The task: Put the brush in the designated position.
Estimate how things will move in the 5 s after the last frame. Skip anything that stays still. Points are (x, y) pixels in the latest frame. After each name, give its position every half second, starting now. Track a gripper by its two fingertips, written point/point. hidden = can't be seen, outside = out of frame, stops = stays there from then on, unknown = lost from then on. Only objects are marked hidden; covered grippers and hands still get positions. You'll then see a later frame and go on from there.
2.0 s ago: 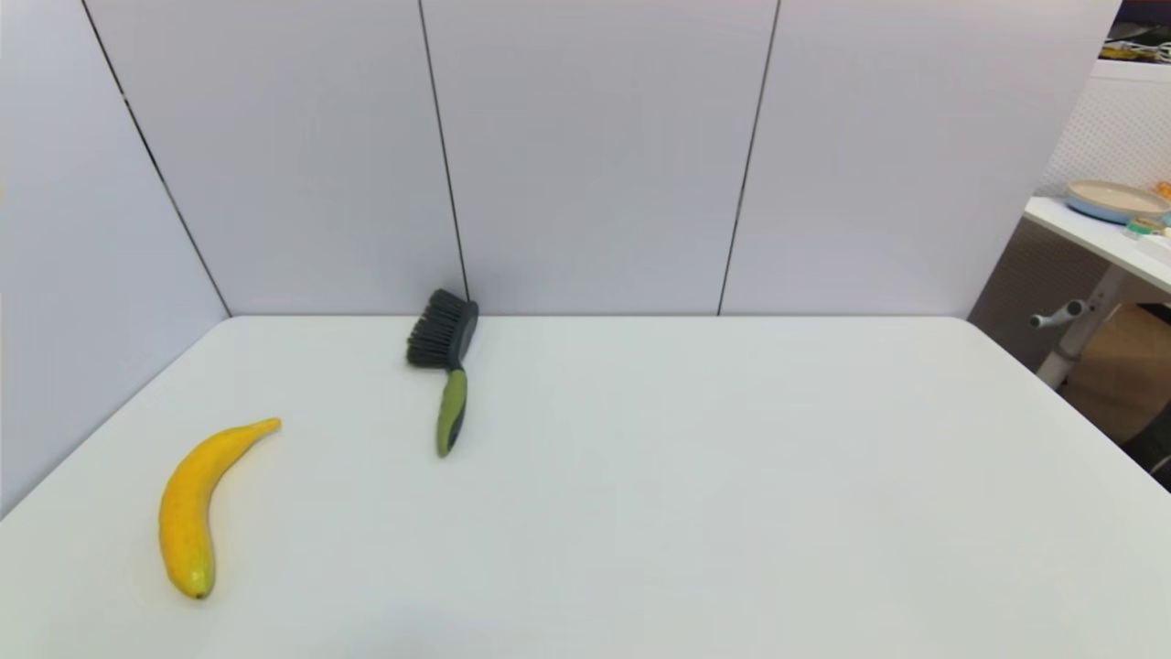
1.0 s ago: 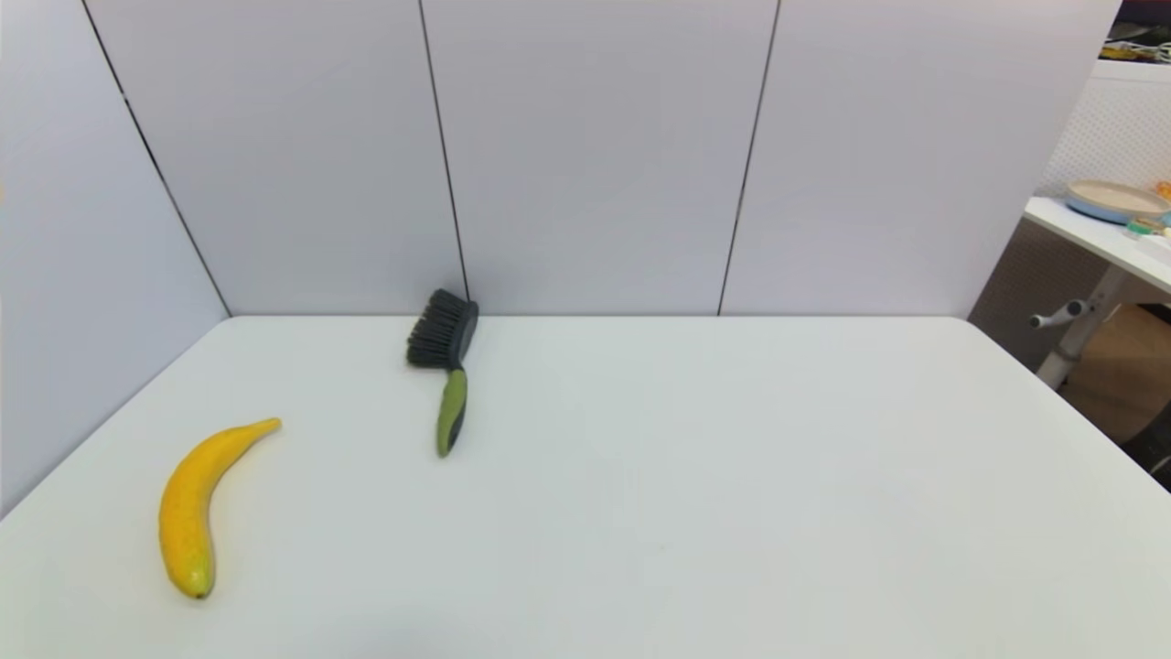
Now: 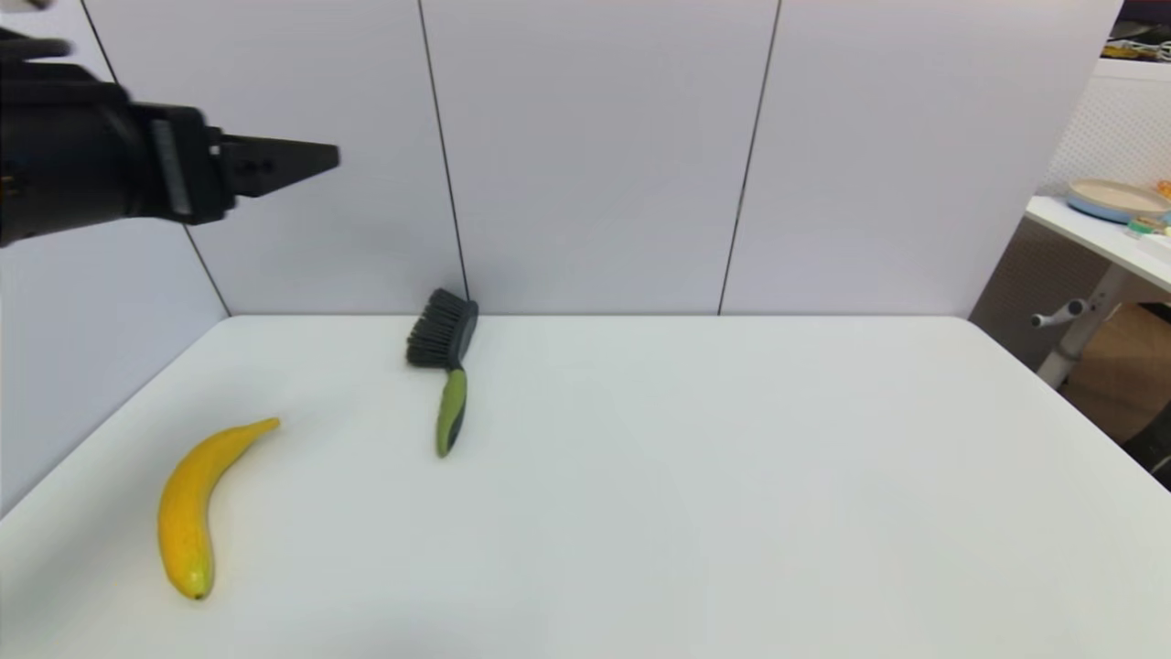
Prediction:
robot's left gripper: (237, 140)/(350, 160) (448, 214)/(526, 235) (396, 327)/(478, 332) (386, 362)/(465, 356) (399, 339)/(475, 334) (383, 348)/(463, 346) (378, 338)/(456, 338) (396, 359)/(472, 355) (407, 371)/(482, 365) stops

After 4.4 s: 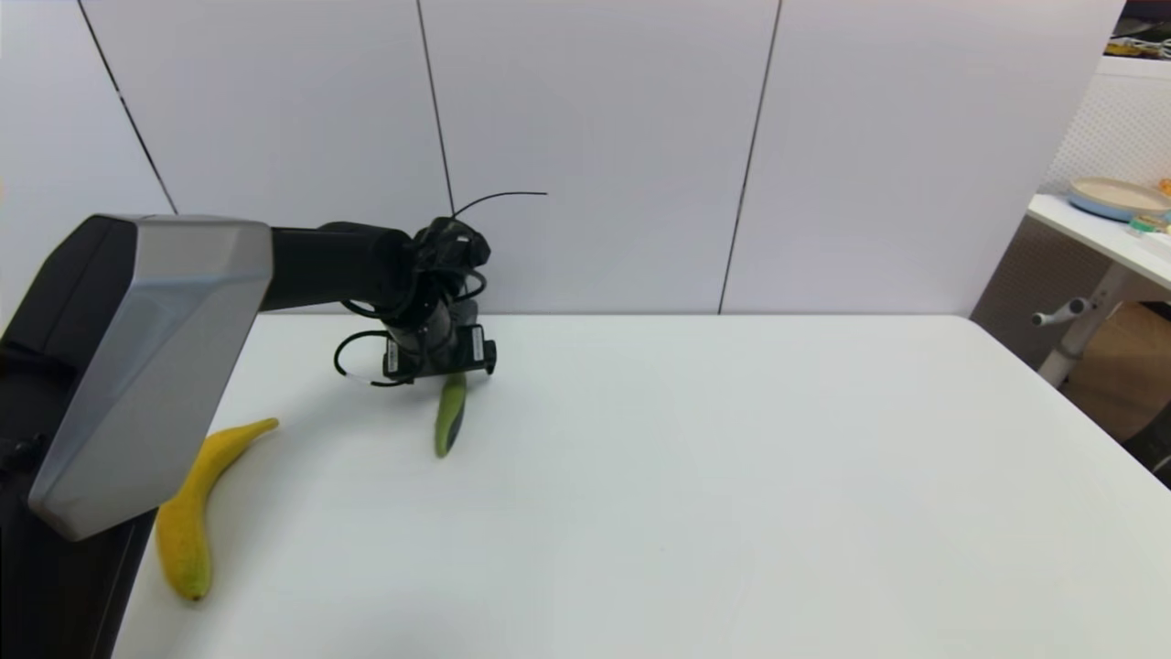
black brush with green handle: (446, 361) (446, 361) (446, 361) (446, 361) (448, 361) (441, 362) (405, 331) (317, 285) (273, 321) (297, 406) (313, 457)
robot's left gripper: (410, 374)/(483, 370) (415, 373)/(486, 370) (412, 368)/(483, 363) (411, 367)/(481, 363) (425, 365)/(466, 364) (437, 368)/(448, 368) (414, 348)/(426, 348) (297, 264)/(313, 265) (266, 320)/(283, 321) (305, 419)/(321, 420) (320, 451)/(336, 446)

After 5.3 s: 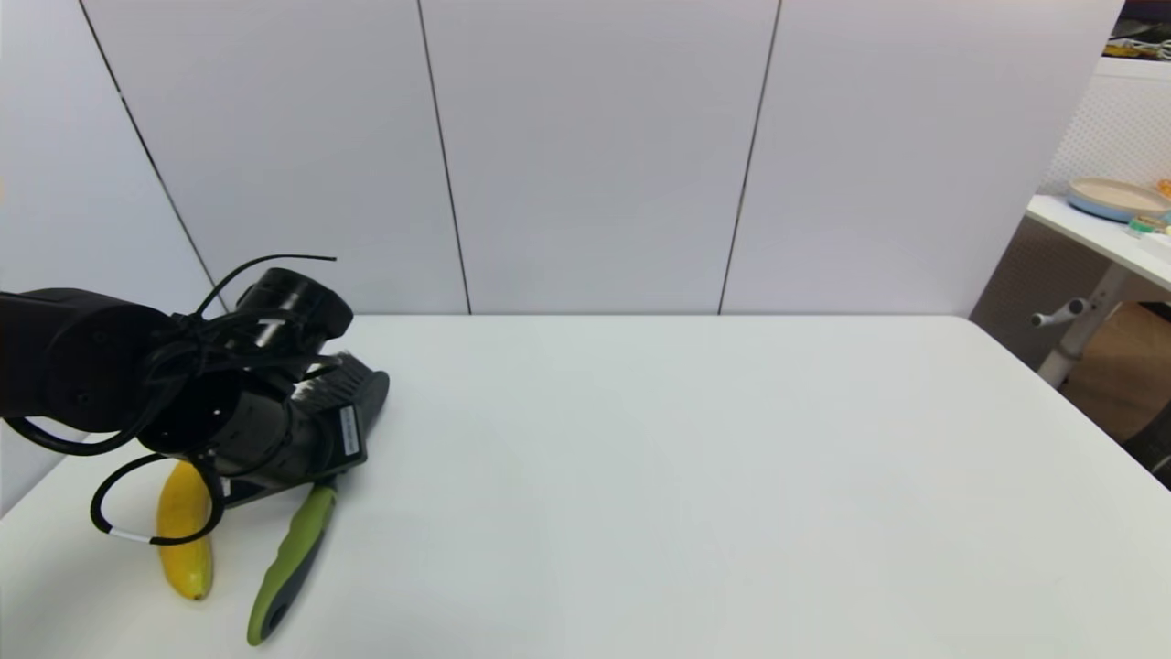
robot's left gripper: (320, 469)/(336, 465) (311, 482)/(327, 478) (295, 489)/(344, 476) (278, 464)/(362, 448) (214, 259)/(325, 269) (53, 234)/(194, 281) outside/(86, 609) outside outside stops

